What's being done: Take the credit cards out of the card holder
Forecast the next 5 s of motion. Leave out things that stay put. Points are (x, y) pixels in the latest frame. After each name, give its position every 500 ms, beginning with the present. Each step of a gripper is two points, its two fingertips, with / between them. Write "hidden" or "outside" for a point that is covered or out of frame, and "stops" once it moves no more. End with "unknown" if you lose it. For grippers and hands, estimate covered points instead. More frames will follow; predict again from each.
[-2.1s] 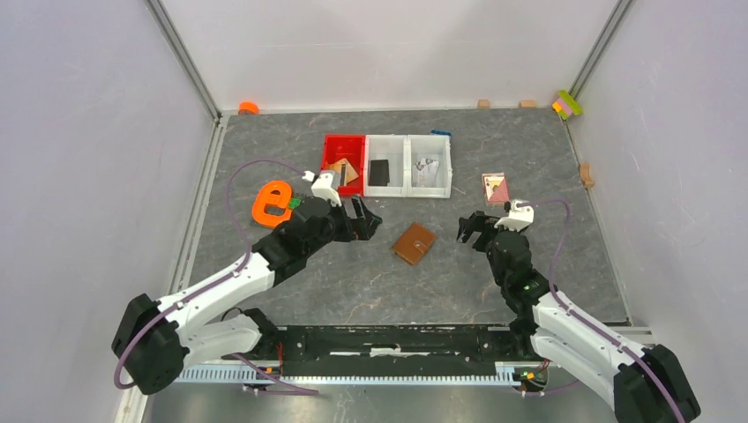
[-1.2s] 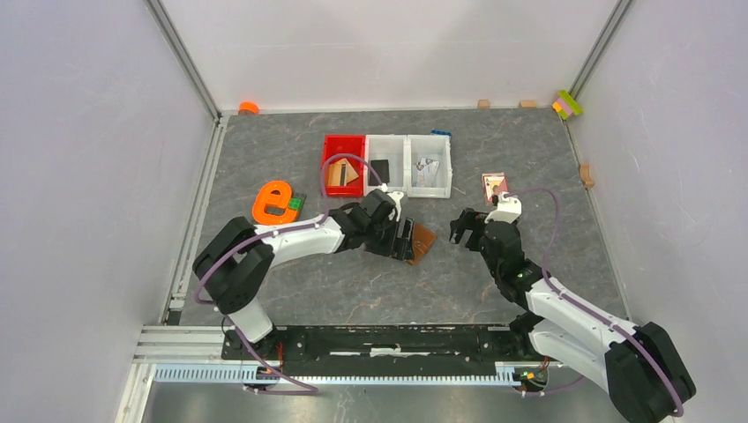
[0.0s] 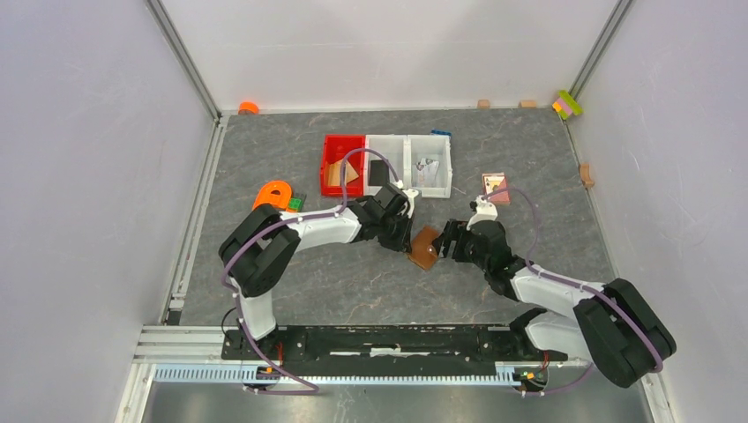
brown leather card holder: (425, 247) (417, 242) (416, 241) (415, 238) (414, 236) (411, 236) stops
robot's left gripper: (409, 251)/(409, 251) (401, 247)/(401, 247) (402, 246)/(402, 246) (402, 244)/(402, 244) (399, 241)/(399, 241) (401, 245)/(401, 245) (396, 240)/(396, 240) (392, 239)/(392, 239) (394, 243)/(394, 243) (392, 242)/(392, 242) (379, 236)/(398, 241)
robot's right gripper: (435, 241)/(458, 242) (428, 242)/(451, 243) (416, 243)/(439, 242) (423, 237)/(441, 238) (441, 230)/(458, 233) (416, 240)/(439, 238) (417, 236)/(435, 236) (434, 235)/(454, 235) (418, 237)/(439, 234) (428, 239)/(431, 238) (428, 233)/(428, 233)

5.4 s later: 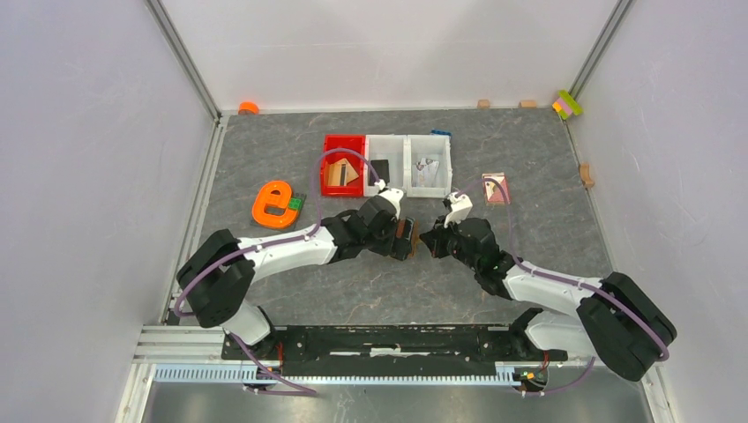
robot's left gripper: (384, 240)/(409, 249) (387, 243)/(407, 250) (386, 237)/(400, 241) (387, 236)/(394, 238) (390, 224)/(391, 224) (382, 231)/(406, 238) (386, 234)/(408, 240) (382, 233)/(407, 241) (397, 233)/(397, 233) (389, 226)/(389, 226) (378, 235)/(378, 235)
robot's right gripper: (422, 235)/(422, 235) (418, 235)/(418, 235) (418, 235)/(418, 235) (418, 235)/(418, 235) (420, 234)/(420, 234) (422, 235)/(422, 235) (422, 236)/(422, 236) (422, 235)/(422, 235) (424, 233)/(424, 233) (430, 233)/(445, 229) (425, 240)/(449, 237)

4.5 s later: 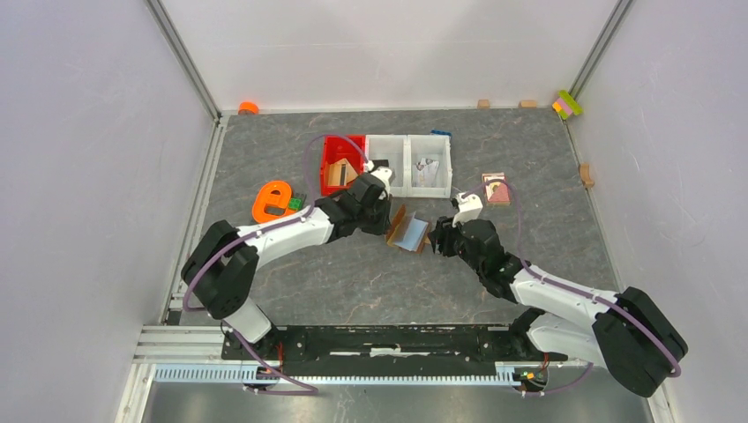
robot's left gripper: (389, 226)/(389, 226) (378, 235)/(378, 235) (386, 238)/(386, 238) (390, 235)/(390, 235) (387, 237)/(391, 237) (382, 241)/(392, 242) (389, 237)/(389, 237) (395, 239)/(399, 239) (399, 240)/(415, 239) (381, 228)/(399, 227) (384, 232)/(403, 231)
robot's right gripper: (430, 233)/(445, 229) (425, 240)/(448, 237) (418, 237)/(441, 231) (410, 244)/(432, 235) (423, 240)/(423, 240) (423, 239)/(423, 239) (422, 240)/(427, 238) (421, 244)/(427, 242) (420, 243)/(420, 243) (427, 240)/(427, 240) (432, 228)/(432, 228)

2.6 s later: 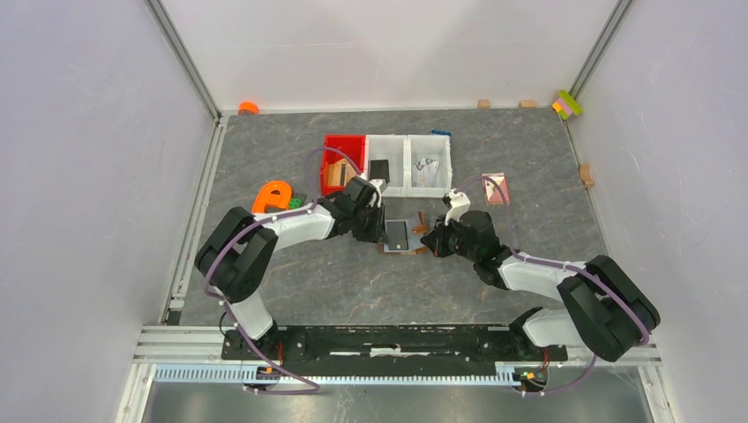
brown leather card holder: (402, 235) (404, 235) (405, 235) (407, 235) (409, 236) (410, 236) (412, 236) (413, 236) stops
robot's left gripper: (383, 241)/(388, 242) (391, 237)/(392, 237) (393, 238)/(405, 238) (396, 239)/(412, 238) (381, 230)/(399, 229) (387, 231)/(404, 231) (399, 224)/(403, 225) (394, 229)/(394, 229) (393, 235)/(394, 234) (399, 232)/(399, 232) (402, 228)/(403, 228)
robot's right gripper: (423, 239)/(423, 239) (421, 241)/(431, 238) (422, 244)/(425, 244) (420, 243)/(420, 243) (429, 238)/(429, 238) (430, 228)/(430, 228) (426, 230)/(427, 229) (428, 233)/(439, 229) (421, 236)/(434, 228) (418, 235)/(425, 231) (421, 231)/(428, 227)

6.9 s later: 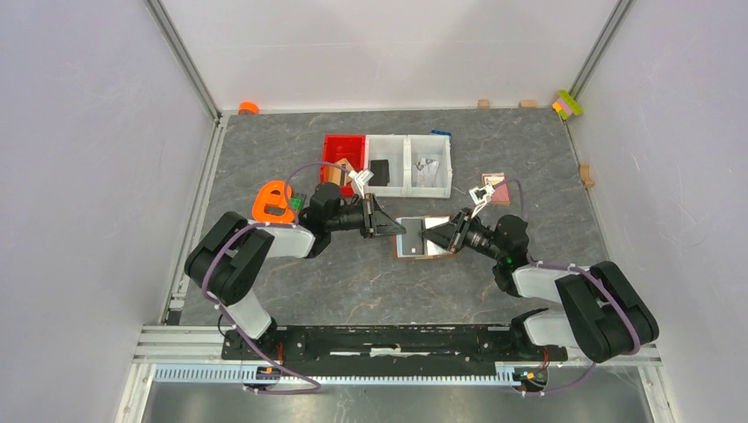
robot's left gripper: (405, 231)/(405, 230) (405, 231)/(406, 231) (405, 230)/(405, 229) (404, 231)/(405, 231) (407, 236)/(408, 235) (403, 243)/(406, 243) (400, 246)/(406, 244) (401, 250)/(407, 248) (404, 247)/(408, 246) stops
robot's right gripper: (421, 232)/(422, 232) (420, 233)/(421, 232) (420, 232)/(421, 231) (419, 235)/(419, 235) (422, 239)/(422, 239) (424, 240)/(426, 240) (423, 247)/(428, 247) stops

